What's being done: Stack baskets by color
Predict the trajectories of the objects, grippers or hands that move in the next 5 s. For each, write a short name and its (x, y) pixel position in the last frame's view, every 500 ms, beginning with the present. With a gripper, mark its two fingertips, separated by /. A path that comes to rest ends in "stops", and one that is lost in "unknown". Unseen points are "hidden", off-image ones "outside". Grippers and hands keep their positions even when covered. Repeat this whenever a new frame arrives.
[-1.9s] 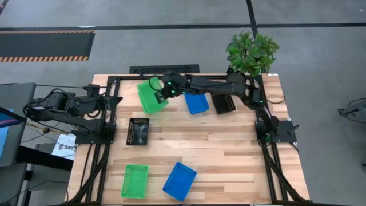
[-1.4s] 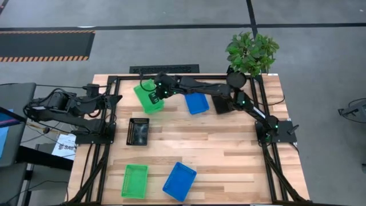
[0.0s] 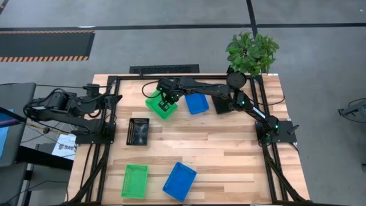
blue plastic basket: (180, 181) (180, 181) (180, 181) (179, 183) (178, 184) (177, 185) (177, 181) (183, 131) (200, 87) (199, 90) (197, 94)
robot's left gripper: (116, 95)/(123, 96) (116, 95)/(123, 96) (117, 98)/(123, 99) (118, 101)/(124, 104) (119, 104)/(125, 107) (117, 105)/(123, 109) (116, 104)/(123, 109) (116, 101)/(122, 106) (115, 99)/(122, 104) (114, 98)/(121, 101) (113, 96)/(121, 99)
robot's right gripper: (168, 101)/(168, 100) (167, 104)/(169, 102) (176, 106)/(180, 101) (192, 144)/(197, 138) (189, 171)/(194, 165) (184, 175)/(189, 169) (187, 168)/(187, 168) (190, 112)/(190, 112) (203, 74)/(203, 74) (196, 78)/(196, 77) (195, 83)/(195, 82)

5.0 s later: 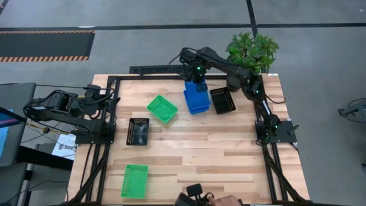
blue plastic basket: (197, 94) (197, 97) (197, 98) (199, 102) stops
black plastic basket: (138, 132) (138, 132) (138, 132) (138, 132) (138, 132) (138, 132) (138, 132) (138, 132) (141, 133) (155, 143) (164, 148)
robot's left gripper: (113, 96)/(121, 99) (112, 96)/(120, 99) (112, 96)/(120, 99) (112, 95)/(119, 98) (112, 95)/(119, 98) (113, 98)/(121, 101) (118, 109)/(127, 113) (124, 120)/(133, 124) (126, 120)/(135, 123) (145, 133)/(152, 136) (170, 140)/(176, 142)
robot's right gripper: (195, 83)/(195, 82) (193, 85)/(193, 84) (195, 87)/(195, 86) (196, 91)/(195, 90) (194, 92)/(192, 88) (197, 85)/(198, 79) (203, 99)/(205, 93) (204, 127)/(206, 121) (210, 148)/(212, 141) (220, 166)/(222, 158) (215, 158)/(218, 151)

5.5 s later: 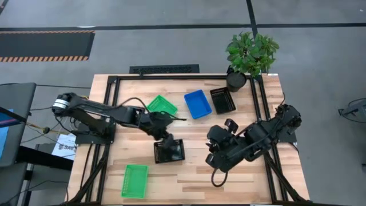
black plastic basket: (169, 151) (169, 151) (169, 151) (169, 151) (170, 151) (174, 149) (174, 149) (174, 149) (174, 149) (166, 161) (163, 166)
robot's left gripper: (173, 138)/(178, 144) (144, 109)/(149, 115) (124, 91)/(128, 94) (124, 90)/(128, 94) (122, 89)/(127, 93) (122, 88)/(127, 92) (121, 88)/(127, 92) (120, 88)/(126, 92) stops
robot's right gripper: (207, 144)/(210, 137) (180, 135)/(183, 128) (160, 141)/(162, 135) (161, 143)/(161, 137) (166, 145)/(165, 139) (172, 147)/(172, 142) (174, 144)/(174, 144) (176, 139)/(176, 137) (179, 140)/(183, 132) (182, 142)/(186, 135) (169, 143)/(173, 137)

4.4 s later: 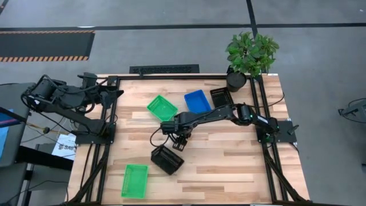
black plastic basket: (167, 160) (163, 166) (163, 166) (163, 166) (167, 164) (171, 167) (181, 143) (200, 112) (213, 106) (225, 107) (229, 101)
robot's left gripper: (118, 87)/(124, 91) (118, 87)/(124, 91) (118, 87)/(125, 91) (118, 87)/(125, 91) (118, 88)/(124, 92) (118, 89)/(124, 92) (118, 89)/(124, 92) (118, 89)/(124, 92) (115, 84)/(121, 87) (110, 77)/(117, 79) (106, 73)/(113, 74)
robot's right gripper: (182, 142)/(186, 135) (171, 140)/(175, 134) (168, 156)/(173, 149) (168, 158)/(173, 151) (169, 160)/(174, 153) (173, 160)/(175, 157) (184, 138)/(184, 138) (206, 103)/(206, 102) (216, 104)/(217, 104) (230, 107)/(231, 107) (234, 97)/(235, 97)

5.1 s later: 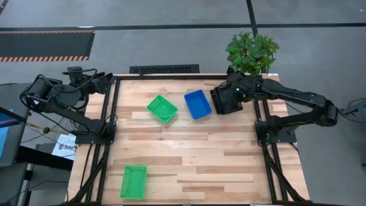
black plastic basket: (229, 100) (226, 100) (223, 101) (222, 101) (222, 102) (222, 102) (222, 102) (222, 102) stops
robot's right gripper: (235, 96)/(235, 96) (232, 95)/(232, 95) (228, 96)/(228, 96) (227, 97)/(229, 96) (226, 97)/(230, 95) (228, 96)/(232, 95) (229, 102)/(234, 100) (232, 101)/(232, 101) (228, 100)/(228, 100) (227, 101)/(227, 101) (227, 105)/(229, 104)

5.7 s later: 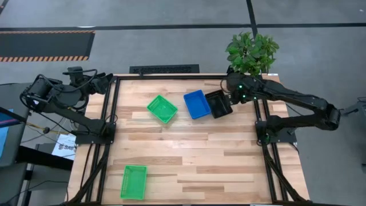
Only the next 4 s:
robot's left gripper: (106, 74)/(113, 75) (107, 75)/(114, 76) (107, 75)/(114, 77) (117, 92)/(123, 98) (132, 122)/(135, 132) (128, 146)/(134, 155) (115, 162)/(124, 170) (114, 170)/(123, 176) (119, 178)/(128, 183)
robot's right gripper: (228, 99)/(233, 98) (228, 100)/(233, 98) (227, 102)/(232, 100) (223, 110)/(228, 108) (219, 126)/(223, 124) (211, 144)/(215, 140) (206, 155)/(209, 151) (205, 158)/(207, 154) (205, 158)/(207, 154)

